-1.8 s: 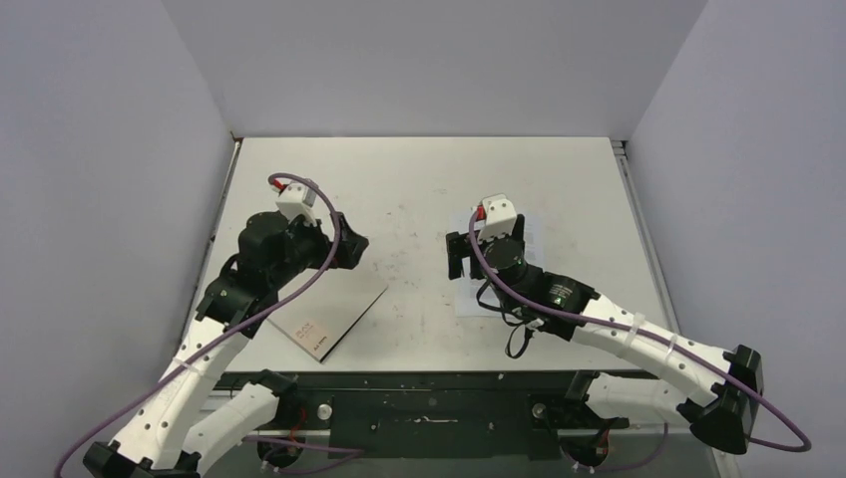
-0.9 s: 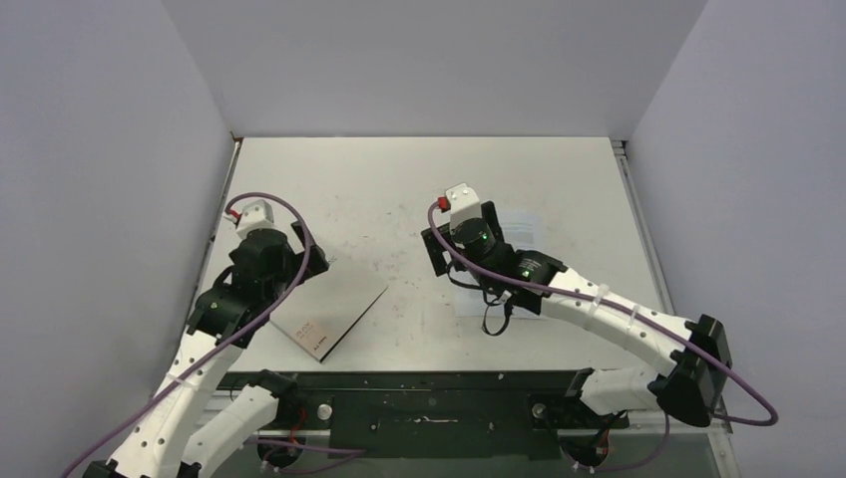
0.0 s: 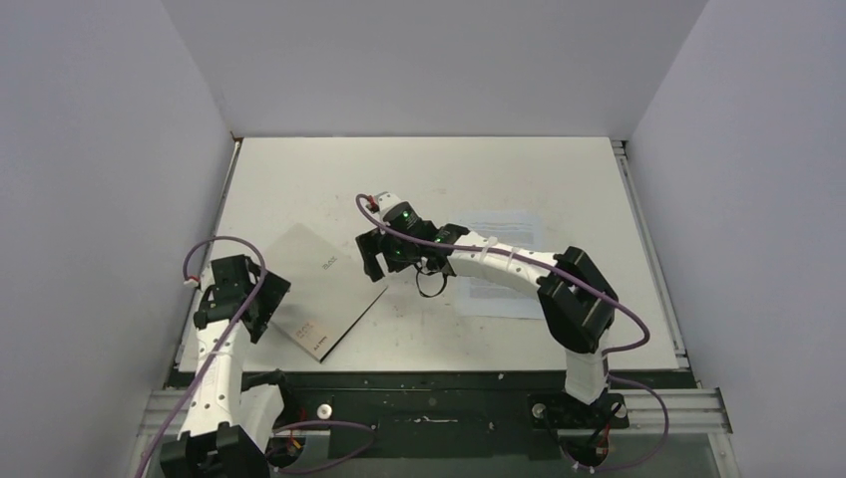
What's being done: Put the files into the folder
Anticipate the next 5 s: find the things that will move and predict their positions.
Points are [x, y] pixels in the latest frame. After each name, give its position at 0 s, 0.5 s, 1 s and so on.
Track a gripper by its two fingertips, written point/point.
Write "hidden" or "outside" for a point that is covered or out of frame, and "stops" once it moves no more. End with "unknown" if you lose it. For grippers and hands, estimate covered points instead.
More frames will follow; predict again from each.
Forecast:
beige folder with black interior: [315, 292] [317, 289] [322, 283] [340, 274] [375, 268] [400, 270] [406, 272] [406, 272] [406, 272] [406, 272] [413, 269]
white printed paper sheets: [501, 264] [501, 264] [501, 264] [501, 264] [501, 264] [502, 263] [502, 263] [502, 263] [503, 263] [505, 263] [529, 259]
robot's left gripper: [264, 325]/[285, 290] [276, 324]/[295, 289] [282, 317]/[302, 284] [295, 306]/[317, 277] [323, 288]/[349, 267] [351, 279]/[378, 264] [335, 282]/[367, 266] [332, 296]/[365, 281] [337, 298]/[370, 284] [345, 291]/[378, 279] [355, 281]/[389, 271]
robot's right gripper: [367, 269]/[397, 253] [362, 272]/[391, 261] [355, 273]/[382, 264] [368, 277]/[394, 268] [397, 291]/[426, 283] [421, 300]/[453, 295] [416, 286]/[448, 279] [421, 268]/[453, 264] [425, 268]/[455, 268] [427, 262]/[457, 264] [455, 260]/[486, 264]

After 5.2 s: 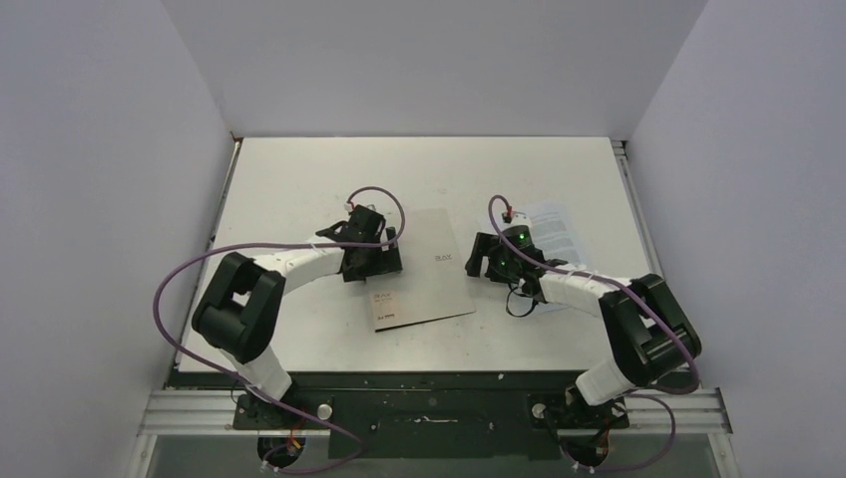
robot's left gripper: [365, 277]/[399, 270] [370, 274]/[404, 269] [376, 284]/[410, 276] [378, 284]/[411, 275] [373, 283]/[407, 274] [369, 283]/[403, 273] [368, 283]/[396, 269] [370, 294]/[393, 277] [377, 289]/[395, 273] [380, 275]/[395, 261] [379, 275]/[394, 262]
robot's right gripper: [467, 266]/[499, 271] [467, 271]/[499, 275] [452, 269]/[481, 273] [449, 267]/[476, 272] [447, 269]/[472, 276] [445, 257]/[467, 266] [441, 241]/[456, 250] [435, 238]/[444, 245] [428, 245]/[432, 254] [421, 258]/[432, 269] [423, 263]/[432, 268]

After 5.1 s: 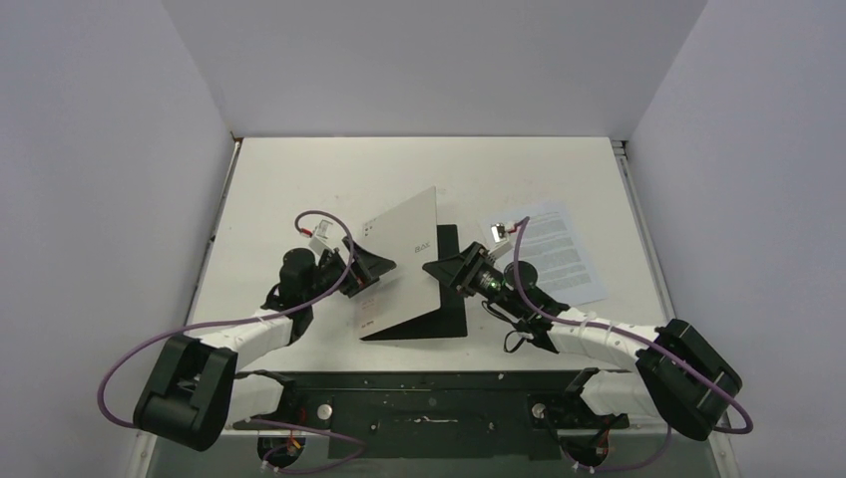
beige folder with black interior: [407, 273] [402, 273] [402, 276] [402, 284] [413, 290] [412, 291] [408, 289] [403, 288] [405, 288] [412, 273] [417, 272]
robot's left gripper: [378, 275]/[394, 262] [376, 276]/[393, 263] [370, 253]/[392, 239] [358, 241]/[387, 226] [347, 258]/[376, 246] [343, 266]/[358, 261] [341, 265]/[343, 264] [342, 260]/[343, 260] [333, 245]/[335, 244] [335, 238]/[337, 237] [334, 246]/[335, 245]
robot's right gripper: [424, 265]/[431, 269] [426, 268]/[428, 269] [418, 266]/[420, 265] [401, 274]/[404, 272] [379, 300]/[382, 297] [367, 304]/[370, 301] [351, 308]/[357, 302] [344, 311]/[387, 277] [408, 281]/[447, 263] [414, 279]/[450, 266] [411, 292]/[445, 281]

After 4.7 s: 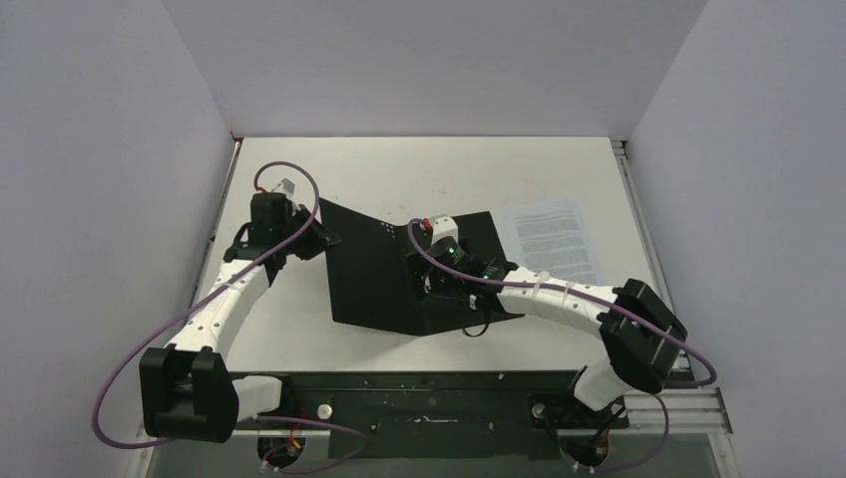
robot's left gripper: [337, 240]/[338, 239] [329, 253]/[332, 251] [302, 286]/[328, 267] [310, 284]/[341, 267] [316, 284]/[348, 268] [338, 287]/[368, 275] [363, 302]/[372, 299] [364, 310]/[376, 307] [345, 312]/[371, 307] [338, 319]/[368, 314] [337, 325]/[368, 321]
robot's right gripper: [412, 285]/[447, 273] [410, 297]/[444, 286] [406, 301]/[439, 288] [402, 300]/[435, 287] [402, 301]/[436, 287] [399, 276]/[437, 263] [418, 271]/[430, 267] [421, 277]/[428, 275] [420, 278]/[425, 276] stops

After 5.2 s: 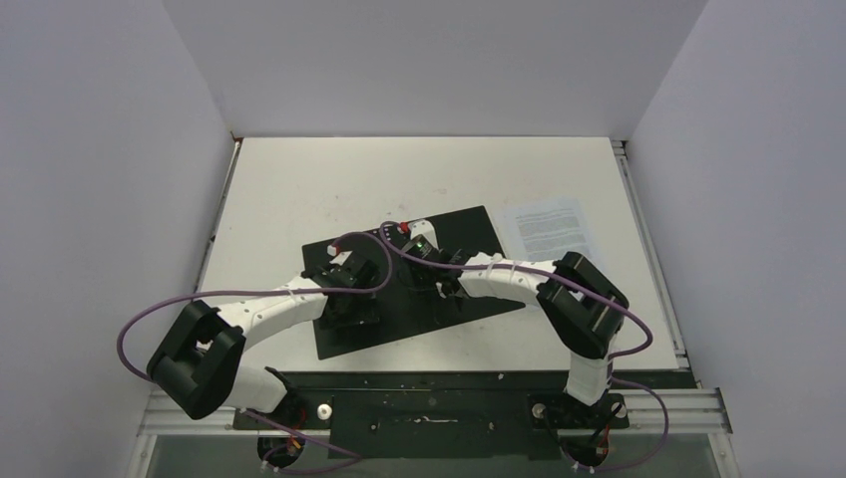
robot's left gripper: [337, 325]/[369, 321] [337, 324]/[369, 320] [338, 324]/[369, 320] [339, 321]/[370, 318] [340, 319]/[371, 315] [340, 318]/[371, 314] [340, 317]/[371, 313] [342, 318]/[374, 314] [351, 301]/[384, 297] stops
robot's right gripper: [421, 284]/[424, 283] [422, 284]/[425, 283] [423, 284]/[425, 283] [424, 282]/[427, 281] [426, 280]/[429, 279] [432, 278]/[435, 277] [436, 280]/[439, 279] [432, 267]/[435, 266] [434, 278]/[436, 278] [421, 282]/[424, 282] [415, 271]/[417, 272]

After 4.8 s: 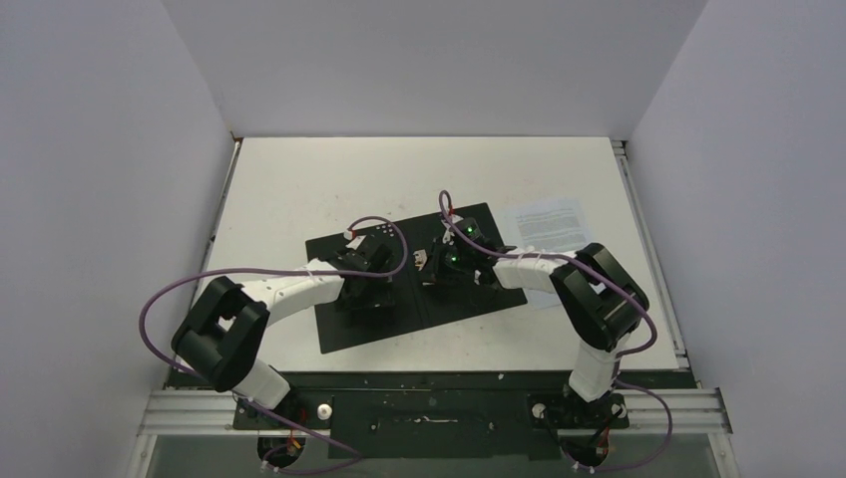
robot's left gripper: [353, 307]/[385, 304] [353, 307]/[385, 304] [353, 307]/[385, 303] [353, 307]/[385, 303] [355, 307]/[388, 304] [399, 286]/[434, 285] [471, 265]/[502, 265] [514, 256]/[541, 255] [515, 249]/[541, 246] stops
robot's right gripper: [418, 277]/[420, 277] [412, 264]/[414, 264] [412, 239]/[414, 240] [417, 235]/[420, 236] [445, 220]/[468, 224] [510, 215]/[547, 226] [577, 211]/[612, 230] [598, 226]/[628, 248] [586, 234]/[613, 257] [577, 230]/[603, 251] [569, 232]/[592, 249]

